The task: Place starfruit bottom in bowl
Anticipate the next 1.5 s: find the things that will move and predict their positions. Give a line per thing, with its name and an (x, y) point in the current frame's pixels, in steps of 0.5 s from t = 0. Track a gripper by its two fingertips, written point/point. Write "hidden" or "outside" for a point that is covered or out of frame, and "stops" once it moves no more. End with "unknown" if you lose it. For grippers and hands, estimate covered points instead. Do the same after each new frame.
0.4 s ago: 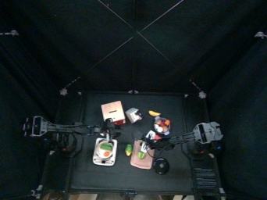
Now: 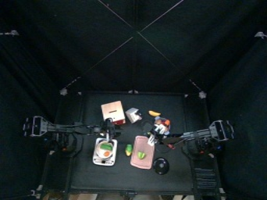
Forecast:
green starfruit bottom half: (151, 136) (161, 125) stops
right gripper: (149, 140)/(151, 133) (158, 129)/(161, 122) (160, 128)/(164, 122) (159, 129)/(165, 121)

